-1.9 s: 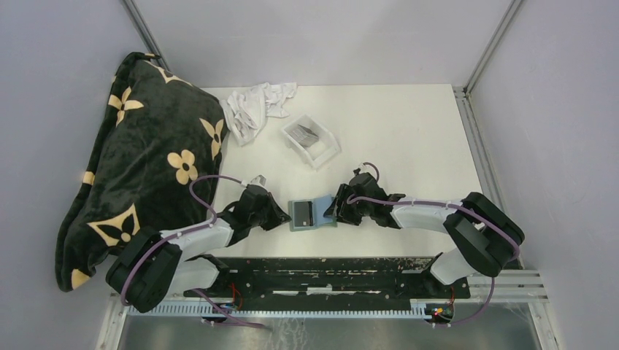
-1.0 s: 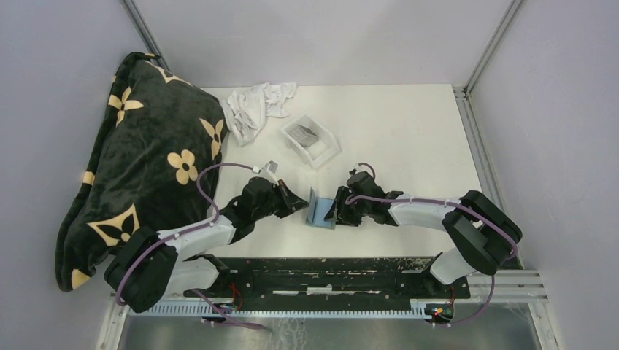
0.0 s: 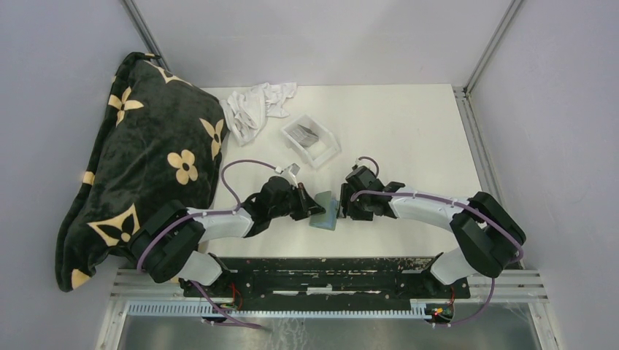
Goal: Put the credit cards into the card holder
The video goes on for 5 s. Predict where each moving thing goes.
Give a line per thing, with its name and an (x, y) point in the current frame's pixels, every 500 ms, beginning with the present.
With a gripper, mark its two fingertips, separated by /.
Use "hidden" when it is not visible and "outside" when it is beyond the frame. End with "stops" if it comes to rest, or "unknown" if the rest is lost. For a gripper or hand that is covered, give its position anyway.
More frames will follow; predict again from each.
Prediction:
robot's right gripper: (338, 216)/(353, 217) (343, 214)/(358, 214) (340, 206)/(354, 206) (336, 201)/(351, 201) (336, 204)/(347, 203) (332, 205)/(344, 205) (335, 208)/(341, 207) stops

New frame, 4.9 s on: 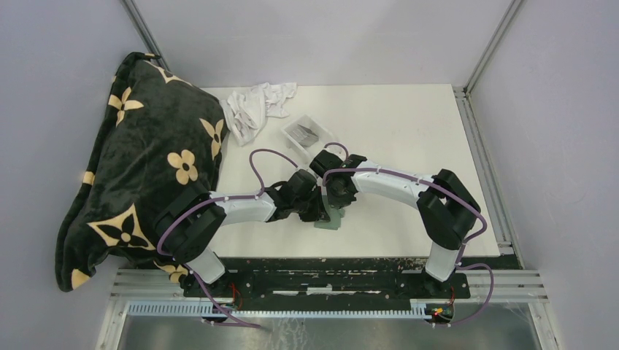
robot's left gripper: (329, 219)/(329, 219) (327, 219)/(327, 219) (321, 212)/(322, 212) (317, 217)/(319, 217) (319, 218)/(321, 218) (320, 218)/(322, 218) (320, 218)/(322, 218) (320, 218)/(322, 218) (320, 218)/(321, 218) (315, 214)/(319, 214) (304, 194)/(313, 194)
robot's right gripper: (338, 207)/(338, 207) (338, 207)/(338, 207) (337, 208)/(337, 208) (333, 206)/(333, 206) (331, 207)/(331, 207) (330, 207)/(330, 207) (329, 207)/(329, 207) (328, 208)/(328, 208) (327, 208)/(327, 208) (321, 205)/(329, 203) (329, 195)/(334, 194)

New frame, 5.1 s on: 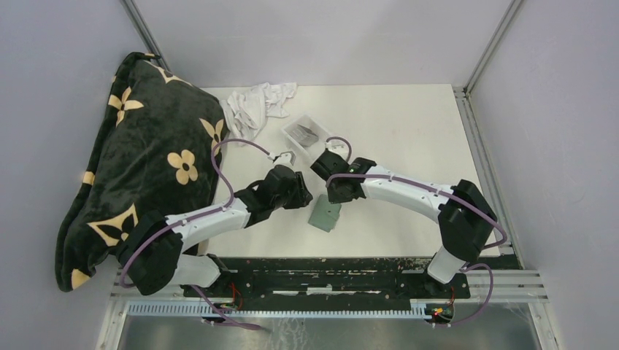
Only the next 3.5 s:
green card holder: (325, 213) (324, 213) (325, 213) (328, 205) (330, 197) (330, 192) stops
robot's left gripper: (302, 196)/(311, 196) (303, 203)/(309, 202) (310, 205)/(316, 204) (315, 203)/(320, 202) (321, 190)/(326, 189) (322, 184)/(328, 183) (309, 178)/(326, 175) (264, 160)/(284, 154)
robot's right gripper: (336, 199)/(338, 199) (344, 212)/(344, 212) (342, 210)/(342, 210) (337, 199)/(337, 199) (342, 191)/(342, 191) (344, 187)/(345, 187) (342, 171)/(353, 171) (363, 172)/(389, 171)

